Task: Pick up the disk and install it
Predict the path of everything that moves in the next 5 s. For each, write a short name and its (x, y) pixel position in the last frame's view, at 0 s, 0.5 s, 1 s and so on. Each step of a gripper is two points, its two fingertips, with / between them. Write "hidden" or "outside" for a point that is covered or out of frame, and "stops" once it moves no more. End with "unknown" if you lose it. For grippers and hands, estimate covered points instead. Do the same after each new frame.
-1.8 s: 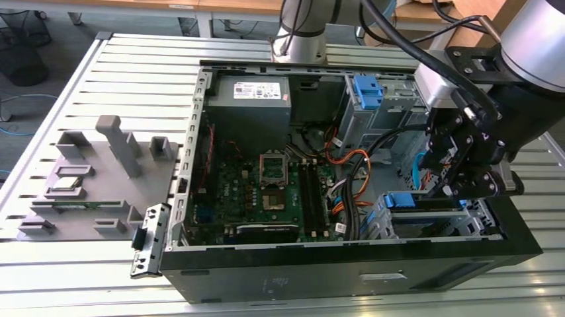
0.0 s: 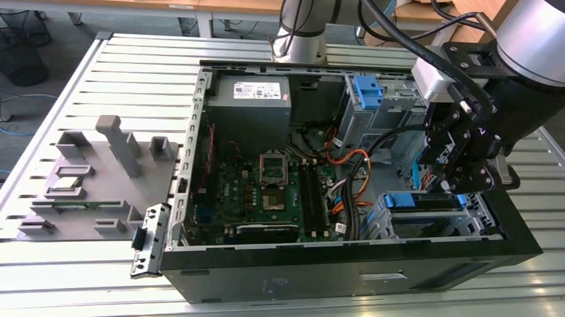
gripper: (427, 162)/(438, 188) (428, 160)/(439, 187) (431, 157)/(442, 184) (433, 157)/(445, 183) (440, 157)/(452, 183) (443, 156)/(454, 182) (443, 154)/(454, 180) (442, 154)/(453, 180) (439, 155)/(451, 180) stops

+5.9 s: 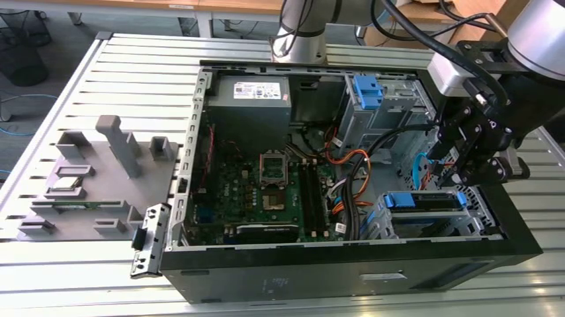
gripper: (437, 157)/(448, 182) (437, 158)/(448, 182) (438, 162)/(446, 179) (441, 167)/(443, 173) (441, 168)/(443, 172) (440, 168)/(442, 173) (439, 171)/(441, 175) (441, 178)/(443, 182) (441, 179)/(442, 184) (440, 182)/(442, 186) (438, 183)/(440, 188)

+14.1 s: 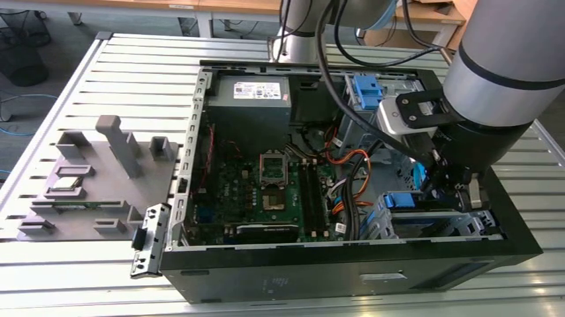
gripper: (432, 191)/(434, 195) (431, 187)/(435, 199) (432, 184)/(438, 197) (438, 178)/(444, 191) (442, 173)/(448, 187) (442, 173)/(448, 186) (432, 174)/(438, 188) (425, 175)/(431, 189) (425, 175)/(430, 189) (429, 175)/(435, 189) (430, 175)/(436, 189)

